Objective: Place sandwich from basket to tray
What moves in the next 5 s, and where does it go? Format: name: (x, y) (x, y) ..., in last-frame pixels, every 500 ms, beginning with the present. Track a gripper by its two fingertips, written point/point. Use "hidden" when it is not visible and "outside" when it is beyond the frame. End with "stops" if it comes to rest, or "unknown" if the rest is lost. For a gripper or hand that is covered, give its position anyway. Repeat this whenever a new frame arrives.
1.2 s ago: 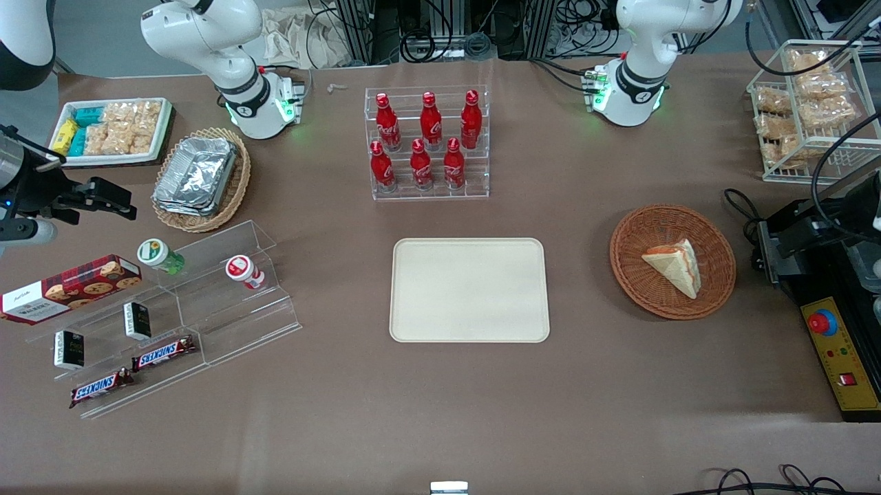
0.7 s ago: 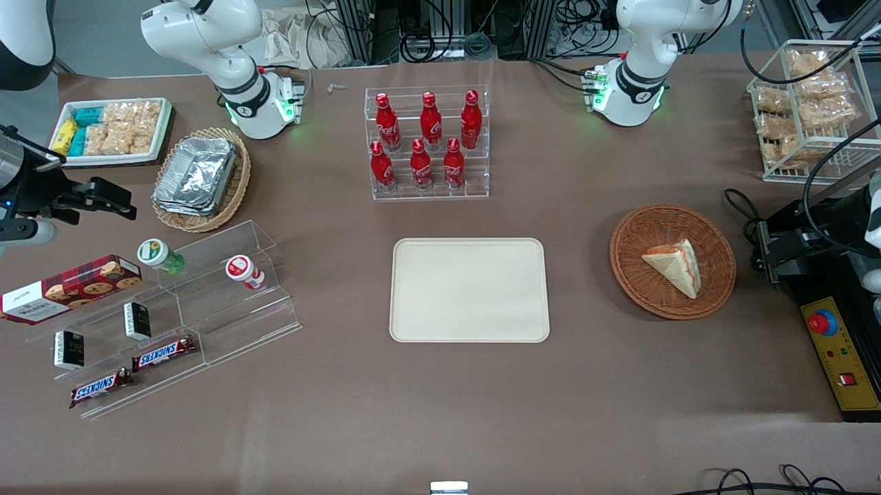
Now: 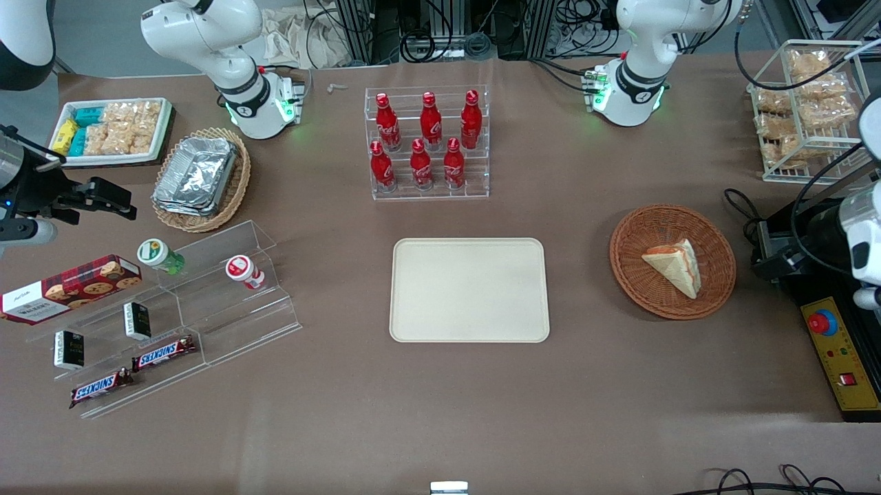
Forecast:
triangular sandwich: (674, 265) (674, 265) (674, 265) (674, 265) (674, 265) (674, 265) (682, 262) (662, 263) (635, 265) (606, 270) (572, 281)
gripper: (757, 273)/(796, 248) (725, 294)/(742, 259) (687, 281)/(703, 249) (677, 270)/(696, 240) (671, 267)/(692, 239) (667, 270)/(684, 248) (674, 264)/(682, 253) (722, 237)/(729, 230) (692, 226)/(703, 221) (592, 263)/(601, 260) (555, 276)/(564, 274)

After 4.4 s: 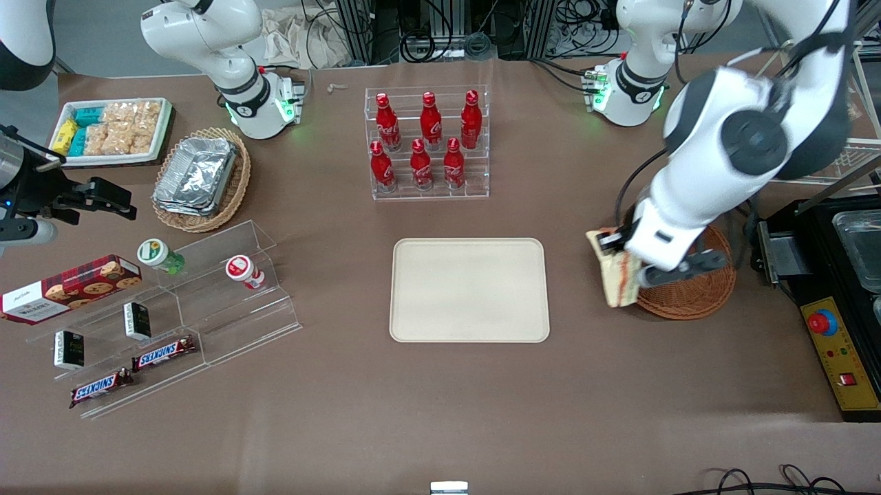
triangular sandwich: (615, 267) (581, 278) (547, 289) (543, 289) (535, 288) hidden hidden (524, 285) stops
gripper: (612, 253)/(622, 251) (560, 276)/(569, 275) (542, 278)/(550, 277) (541, 280)/(549, 278) (535, 278)/(543, 277) (524, 270)/(531, 270) (514, 278)/(538, 276) (517, 299)/(558, 291) (624, 299)/(676, 284) (779, 269)/(841, 254) (822, 248)/(880, 239)

